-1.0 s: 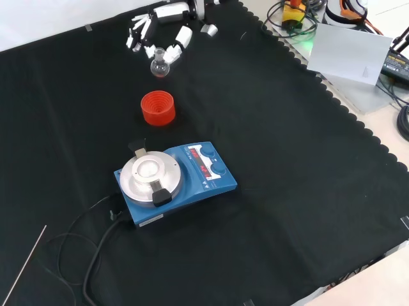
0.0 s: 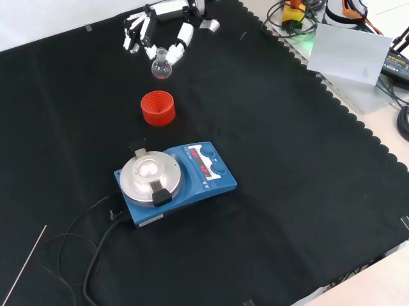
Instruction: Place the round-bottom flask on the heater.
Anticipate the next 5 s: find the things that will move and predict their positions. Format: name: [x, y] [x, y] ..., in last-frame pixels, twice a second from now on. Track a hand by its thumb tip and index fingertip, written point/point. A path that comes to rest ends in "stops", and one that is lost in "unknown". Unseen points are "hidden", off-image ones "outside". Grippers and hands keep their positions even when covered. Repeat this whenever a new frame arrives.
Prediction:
clear round-bottom glass flask: [161, 66] [154, 77] [149, 94] [143, 110] [144, 128] [146, 136] [148, 143] [149, 148] [150, 154] [152, 160] [153, 162]
white five-fingered robot hand: [169, 61]/[153, 55] [162, 73]/[145, 69] [158, 88]/[140, 85] [152, 105]/[134, 103] [152, 122]/[134, 122] [154, 129]/[136, 130] [156, 136]/[138, 137] [157, 142]/[139, 143] [158, 148]/[140, 149] [161, 153]/[142, 155] [162, 155]/[143, 157]

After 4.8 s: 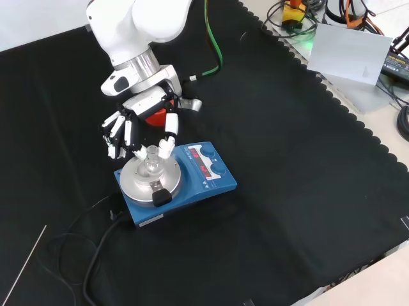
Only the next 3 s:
white five-fingered robot hand: [163, 155]/[144, 157] [161, 155]/[143, 157] [160, 156]/[141, 157] [158, 157]/[140, 158] [157, 156]/[135, 157] [158, 153]/[127, 156] [158, 150]/[118, 154]

